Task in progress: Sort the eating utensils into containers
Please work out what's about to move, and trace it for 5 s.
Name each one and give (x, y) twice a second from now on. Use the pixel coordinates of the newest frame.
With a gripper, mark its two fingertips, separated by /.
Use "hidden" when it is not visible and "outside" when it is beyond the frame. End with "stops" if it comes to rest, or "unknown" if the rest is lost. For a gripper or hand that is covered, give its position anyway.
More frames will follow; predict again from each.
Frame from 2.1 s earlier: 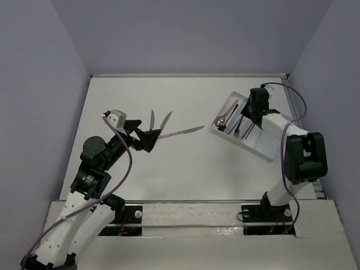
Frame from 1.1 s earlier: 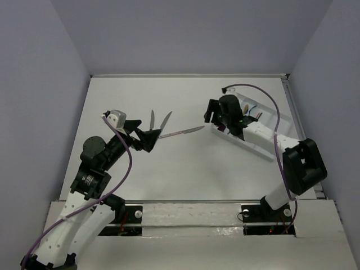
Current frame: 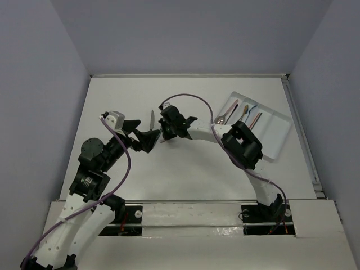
pink-handled knife: (181, 132) (181, 133) (181, 133) (182, 133) (193, 134) (260, 117) (276, 127) (275, 133) (275, 137) stops
left gripper: (141, 121)/(160, 130) (141, 121)/(160, 130) (141, 121)/(160, 130) (141, 121)/(160, 130) (141, 121)/(160, 131) (141, 123)/(160, 136) (142, 125)/(160, 140) (141, 125)/(159, 139) stops
right gripper: (165, 140)/(163, 133) (183, 156)/(181, 149) (180, 148)/(190, 145) (183, 144)/(187, 142) (193, 145)/(198, 143) (251, 130)/(256, 132) (267, 135)/(271, 138) (240, 137)/(247, 139) (202, 136)/(212, 137) (159, 137)/(169, 138) (155, 140)/(161, 141)

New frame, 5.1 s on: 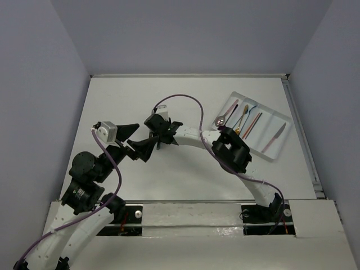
teal-handled knife: (160, 130) (183, 130) (234, 122) (273, 131) (270, 135) (267, 134) stops
dark-handled knife: (151, 129) (150, 130) (150, 130) (150, 130) (150, 130) (150, 130) (150, 130) (169, 124) (227, 117) (276, 125) (271, 132)
left gripper: (139, 124)/(159, 137) (139, 124)/(159, 137) (139, 124)/(158, 137) (139, 125)/(158, 138) (139, 125)/(158, 138) (128, 124)/(148, 132) (114, 124)/(136, 126) (116, 124)/(138, 127) (125, 124)/(145, 132) (130, 123)/(150, 134) (131, 123)/(151, 133)
right gripper: (156, 141)/(161, 141) (180, 145)/(185, 146) (228, 135)/(233, 137) (262, 137)/(269, 142) (245, 136)/(253, 140) (188, 136)/(199, 137) (149, 142)/(157, 141) (170, 139)/(175, 138) (224, 132)/(228, 133) (266, 134)/(270, 138) (262, 132)/(269, 139)

